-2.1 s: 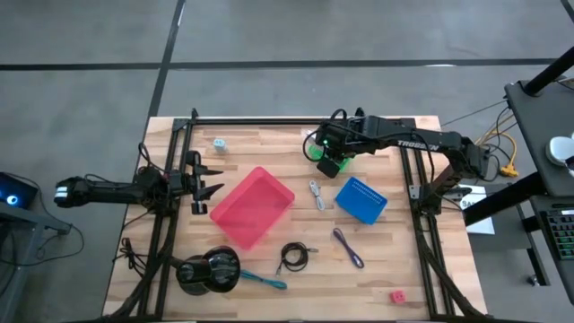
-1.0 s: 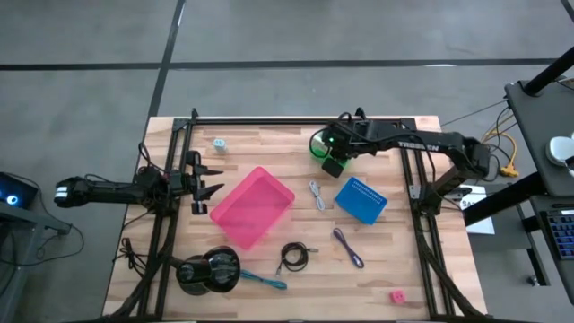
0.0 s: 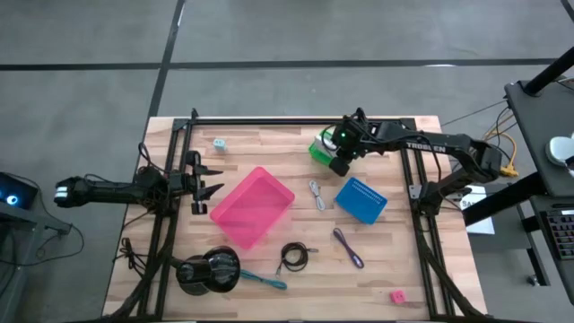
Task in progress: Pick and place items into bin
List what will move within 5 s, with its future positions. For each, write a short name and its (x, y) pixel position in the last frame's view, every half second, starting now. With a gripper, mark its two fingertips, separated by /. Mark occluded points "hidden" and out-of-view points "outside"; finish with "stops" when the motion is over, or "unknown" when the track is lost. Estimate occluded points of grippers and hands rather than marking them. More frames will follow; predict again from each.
robot's right gripper: (337, 154)/(338, 153) (338, 157)/(339, 155) (338, 157)/(339, 155) (339, 159)/(340, 157) (339, 160)/(341, 158) (339, 161)/(341, 157) (339, 157)/(342, 153) (338, 162)/(340, 159) (334, 174)/(336, 172) (324, 186)/(327, 183) (316, 203)/(322, 197)

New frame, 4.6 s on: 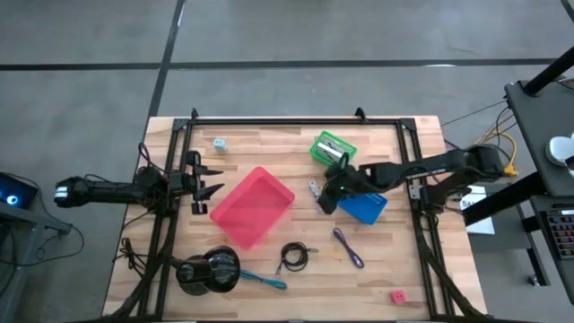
white coiled cable: (317, 196) (317, 196) (317, 196) hidden hidden hidden hidden hidden hidden (300, 196) (281, 190)
robot's right gripper: (321, 194)/(324, 190) (314, 203)/(321, 196) (314, 194)/(321, 187) (314, 197)/(321, 190) (313, 201)/(320, 194) (315, 201)/(322, 193) (318, 205)/(324, 198) (322, 206)/(325, 203) (321, 206)/(321, 206) (312, 204)/(312, 203) (286, 194)/(286, 193)

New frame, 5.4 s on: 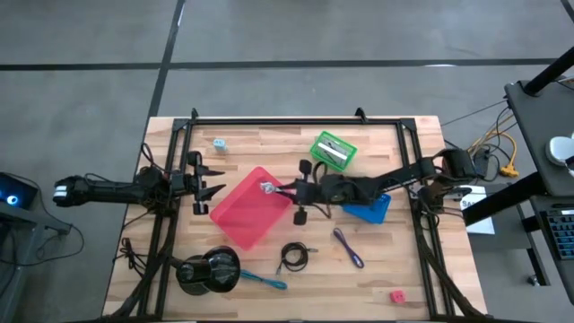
white coiled cable: (268, 188) (279, 188) (280, 181) (281, 183) (282, 184) (283, 182) (283, 181) (283, 181) (283, 182) (280, 181) (272, 181)
robot's left gripper: (226, 174)/(227, 184) (227, 175)/(228, 184) (232, 171)/(233, 181) (259, 171)/(260, 181) (277, 172)/(278, 182) (279, 172)/(279, 182) (279, 172)/(280, 181) (279, 177)/(279, 178) (280, 177)/(280, 177) (275, 174)/(275, 174) (267, 172)/(267, 173)
robot's right gripper: (275, 190)/(275, 189) (282, 190)/(282, 190) (283, 184)/(283, 184) (284, 187)/(284, 187) (284, 185)/(284, 184) (285, 182)/(284, 181) (285, 182)/(285, 181) (285, 182)/(285, 181) (285, 184)/(285, 179) (287, 185)/(286, 180) (287, 180)/(287, 176)

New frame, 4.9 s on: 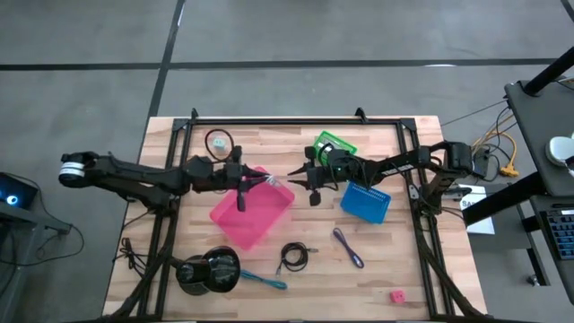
white coiled cable: (273, 181) (268, 181) (262, 182) (256, 182) hidden (253, 191) stops

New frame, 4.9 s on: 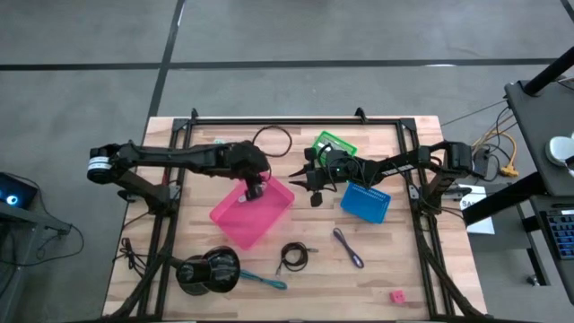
robot's left gripper: (265, 168)/(266, 174) (240, 148)/(242, 153) (232, 121)/(234, 127) (220, 121)/(223, 135) (222, 131)/(222, 143) (222, 134)/(222, 147) (225, 139)/(225, 151) (225, 140)/(224, 151) (225, 138)/(225, 150) (219, 141)/(225, 151) (211, 139)/(221, 147)

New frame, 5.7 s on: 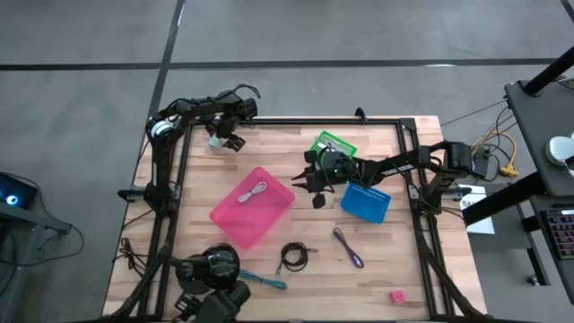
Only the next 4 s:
light blue charger: (215, 143) (215, 143) (217, 141) (218, 141) (220, 141) (224, 139) (225, 138) stops
robot's left gripper: (214, 137)/(223, 145) (211, 143)/(220, 151) (212, 142)/(222, 149) (215, 140)/(225, 148) (217, 138)/(225, 146) (221, 135)/(228, 145) (222, 133)/(229, 142) (226, 132)/(232, 142) (227, 133)/(233, 142)

